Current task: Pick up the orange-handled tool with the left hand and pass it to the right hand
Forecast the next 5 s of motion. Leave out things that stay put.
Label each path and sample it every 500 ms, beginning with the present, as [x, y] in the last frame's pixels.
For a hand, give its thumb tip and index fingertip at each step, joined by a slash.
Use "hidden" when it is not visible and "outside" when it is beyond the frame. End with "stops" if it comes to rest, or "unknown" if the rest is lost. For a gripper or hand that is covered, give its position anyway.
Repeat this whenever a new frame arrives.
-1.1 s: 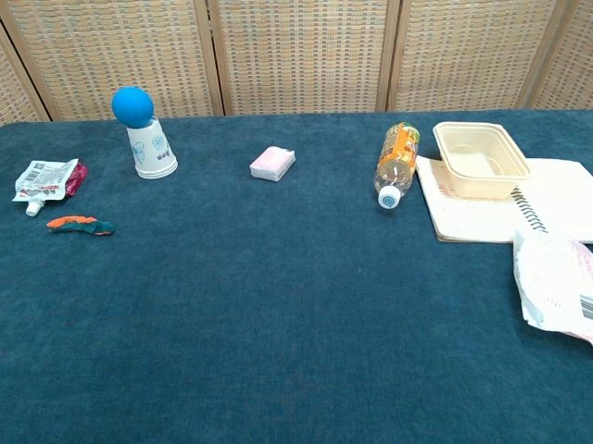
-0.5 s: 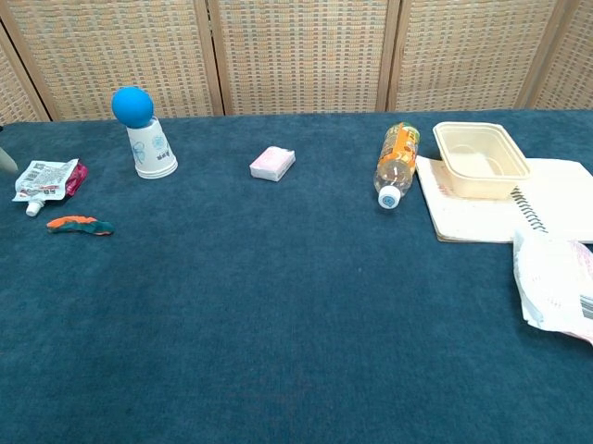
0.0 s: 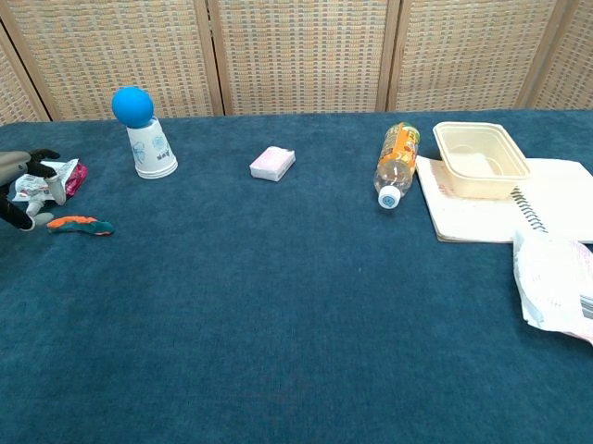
orange and teal clay strip: [81, 225] [81, 225] [81, 225] [92, 210] [157, 152] [275, 120] [343, 117] [379, 115] [387, 116] [382, 115] [377, 114]
left robot hand: [51, 216]/[61, 202] [69, 227]/[76, 213] [70, 228]/[76, 216] [79, 212]/[84, 202] [145, 163]/[150, 149] [266, 140]/[269, 123] [331, 140]/[334, 124] [366, 139]/[367, 124] [374, 140]/[374, 125] stops
right robot hand: outside outside outside outside outside [549, 132]/[499, 50] [505, 130]/[462, 58] [430, 127]/[401, 72] [401, 121]/[384, 77] [390, 114]/[382, 83] [380, 110]/[376, 87]

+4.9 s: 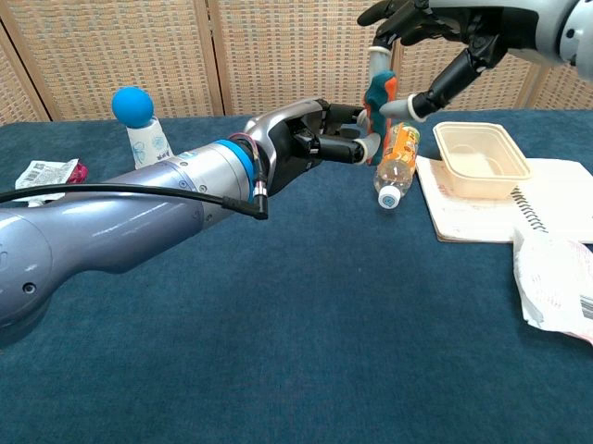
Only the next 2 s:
orange and teal clay strip: [378, 114] [373, 114] [366, 105] [388, 83] [459, 71]
left robot hand: [376, 137]/[374, 123] [375, 136]/[372, 121] [363, 132]/[361, 118] [299, 122]/[308, 120] [203, 105]/[214, 102]
right robot hand: [382, 110]/[377, 87] [375, 109]/[371, 90] [369, 104]/[364, 84] [410, 79]/[401, 65] [480, 64]/[472, 50]

